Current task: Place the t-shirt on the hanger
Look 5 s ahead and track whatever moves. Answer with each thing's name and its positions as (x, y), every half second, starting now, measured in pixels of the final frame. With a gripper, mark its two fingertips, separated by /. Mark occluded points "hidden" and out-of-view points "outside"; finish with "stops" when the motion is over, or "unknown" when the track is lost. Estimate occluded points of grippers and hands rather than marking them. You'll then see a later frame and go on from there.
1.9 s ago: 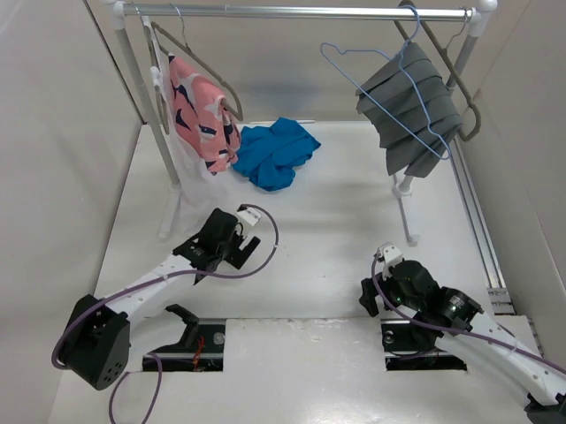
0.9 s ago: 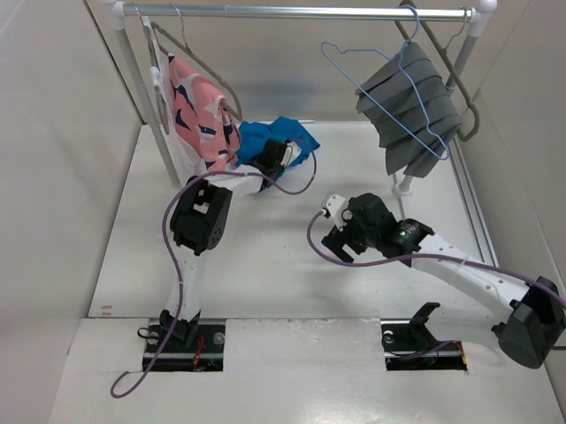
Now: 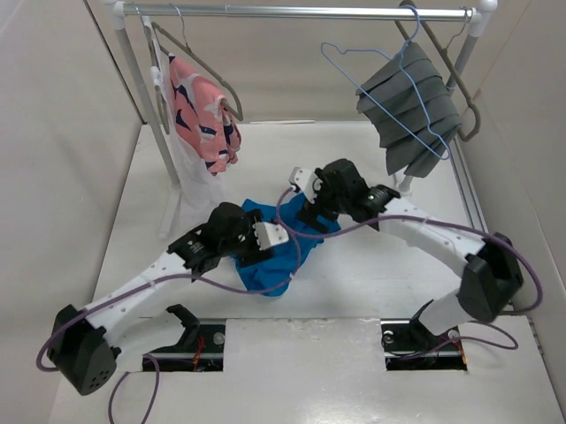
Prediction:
blue t-shirt: (281, 241) (281, 241) (281, 240) (284, 243) (294, 253) (296, 261) (287, 268) (277, 263) (285, 252) (290, 249) (293, 249)
robot's left gripper: (256, 226)/(262, 249) (225, 211)/(248, 229) (221, 202)/(247, 220) (251, 189)/(270, 215) (284, 227)/(287, 258) (267, 264)/(267, 265) (266, 257)/(263, 282) (270, 240)/(274, 259) (282, 202)/(293, 229) (305, 199)/(314, 223) (312, 216)/(313, 219)
robot's right gripper: (309, 223)/(320, 195) (282, 216)/(288, 194) (288, 184)/(288, 184) (344, 222)/(344, 222) (354, 271)/(375, 247) (340, 246)/(340, 245) (312, 274)/(313, 263) (304, 259)/(304, 259) (320, 218)/(320, 218) (328, 229)/(328, 229) (334, 226)/(334, 226)

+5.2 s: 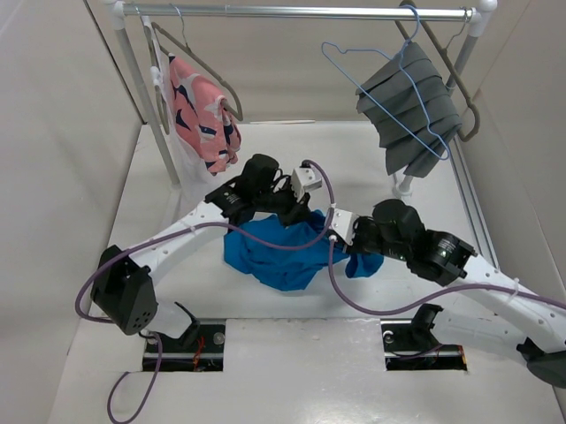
light blue wire hanger: (394, 86) (394, 86) (394, 86) (377, 87) (372, 91) (345, 152) (376, 243) (368, 248) (346, 235) (328, 229) (322, 233)
robot's left gripper: (312, 215)/(313, 217) (300, 212)/(300, 213) (298, 211)/(299, 213) (295, 216)/(296, 217) (295, 214)/(296, 215) (296, 212)/(297, 213) (301, 210)/(302, 211) (296, 203)/(297, 204) (302, 201)/(303, 202) (323, 216)/(324, 217) (287, 186)/(300, 221)
robot's right gripper: (337, 234)/(339, 228) (338, 173)/(360, 131) (387, 77)/(415, 46) (385, 76)/(385, 76) (389, 78)/(389, 78) (361, 151)/(361, 151) (380, 240)/(380, 240) (369, 244)/(369, 244) (348, 224)/(348, 224) (331, 203)/(331, 203) (319, 221)/(319, 221)

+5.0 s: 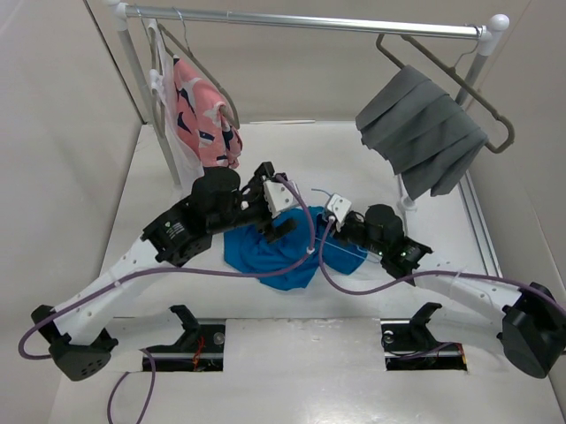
blue t-shirt: (290, 245) (290, 248) (290, 246) (284, 242) (285, 242) (286, 241) (292, 241) (296, 242) (299, 244) (305, 250) (310, 255)
light blue wire hanger: (322, 233) (313, 228) (299, 223) (300, 217) (301, 215) (301, 214) (303, 220) (305, 222) (304, 228) (306, 237) (314, 239)
robot's left gripper: (287, 186)/(300, 221) (297, 213)/(298, 235) (295, 216)/(296, 218) (293, 209)/(294, 210) (295, 207)/(296, 208) (293, 204)/(294, 206) (289, 214)/(290, 216) (278, 208)/(279, 209) (273, 207)/(273, 209) (292, 224)/(292, 226) (299, 229)/(299, 231)
robot's right gripper: (319, 221)/(319, 221) (314, 223)/(314, 223) (327, 212)/(348, 181) (331, 253)/(338, 244) (310, 240)/(319, 230) (321, 233)/(321, 233) (375, 225)/(375, 225) (387, 219)/(387, 219) (391, 221)/(391, 221) (355, 209)/(355, 209) (349, 228)/(357, 198)

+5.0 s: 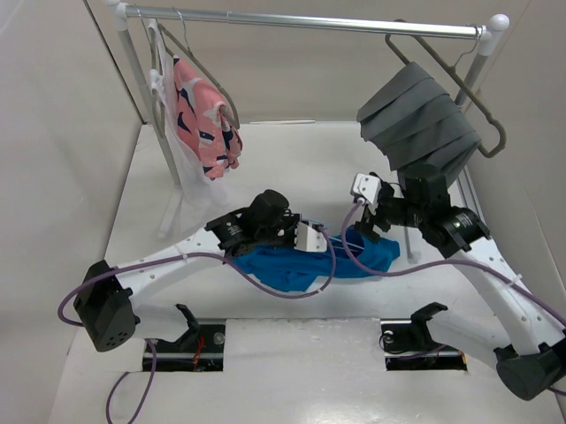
blue t-shirt: (310, 255) (311, 255) (308, 251) (329, 246) (366, 242) (368, 227) (368, 181) (379, 142) (381, 140) (376, 152) (374, 151)
light blue wire hanger: (314, 239) (318, 238) (325, 231) (361, 223) (388, 209) (392, 184) (393, 126) (413, 87) (409, 85) (402, 95) (401, 93)
robot's left gripper: (299, 230)/(299, 231) (304, 228)/(304, 230) (303, 219)/(304, 221) (303, 199)/(304, 206) (292, 178)/(298, 201) (296, 159)/(310, 190) (283, 161)/(304, 194) (280, 166)/(301, 198) (277, 170)/(298, 202) (276, 177)/(297, 207) (256, 223)/(276, 250)
robot's right gripper: (348, 227)/(357, 197) (334, 243)/(337, 222) (339, 225)/(339, 225) (371, 217)/(371, 217) (398, 202)/(398, 202) (402, 177)/(402, 177) (409, 115)/(409, 115) (435, 69)/(435, 69) (419, 72)/(419, 72) (397, 117)/(436, 97) (382, 234)/(413, 215)

